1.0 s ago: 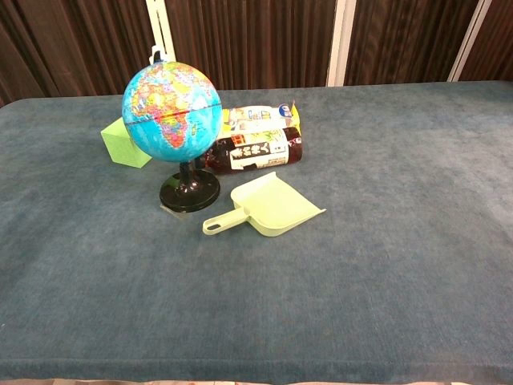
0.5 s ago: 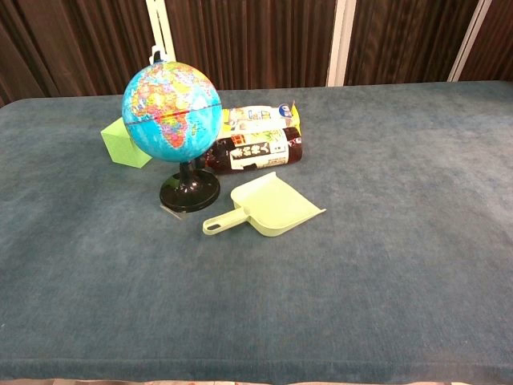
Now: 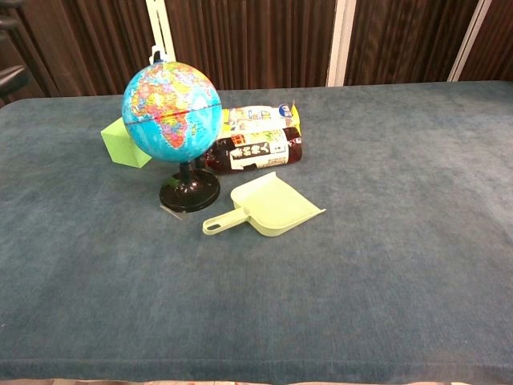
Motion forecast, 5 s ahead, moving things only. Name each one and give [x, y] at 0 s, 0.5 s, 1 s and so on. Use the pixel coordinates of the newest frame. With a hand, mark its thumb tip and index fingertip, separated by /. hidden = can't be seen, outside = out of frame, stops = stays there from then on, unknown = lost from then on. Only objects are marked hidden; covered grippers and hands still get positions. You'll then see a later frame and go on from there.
desk globe on black stand: [175, 125] [175, 125] [175, 125] [181, 123] [186, 120] [179, 124] [175, 125] [175, 125] [176, 124] stops
left robot hand: [27, 71]/[22, 2] [112, 67]/[99, 14] [150, 75]/[135, 26] [146, 79]/[132, 35] [139, 83]/[125, 40] [129, 81]/[114, 34] [126, 66]/[115, 14] [152, 81]/[141, 23] [158, 71]/[144, 22] [142, 74]/[132, 30] [122, 79]/[110, 30]

